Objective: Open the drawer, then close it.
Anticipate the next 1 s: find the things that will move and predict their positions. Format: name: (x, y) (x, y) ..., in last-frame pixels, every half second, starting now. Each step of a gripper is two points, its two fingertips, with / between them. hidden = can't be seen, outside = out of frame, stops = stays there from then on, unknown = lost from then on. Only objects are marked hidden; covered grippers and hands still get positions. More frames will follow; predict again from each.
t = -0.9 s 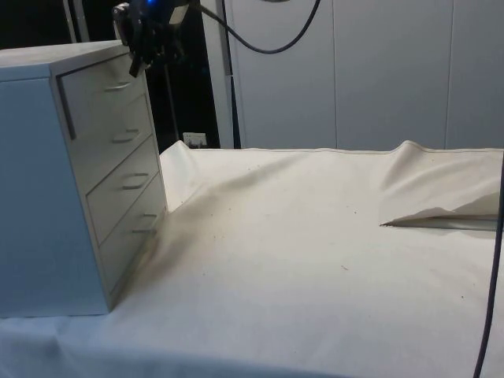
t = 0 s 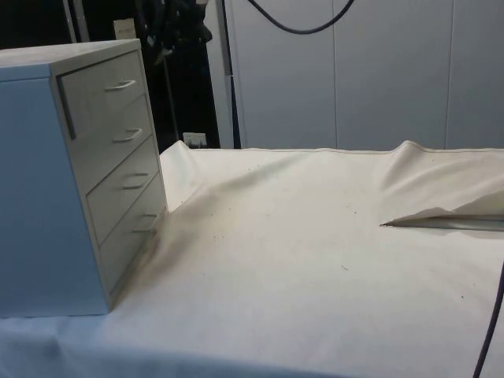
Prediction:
black robot gripper: (157, 64)/(168, 57) (165, 63)/(177, 55) (178, 64)/(190, 56)

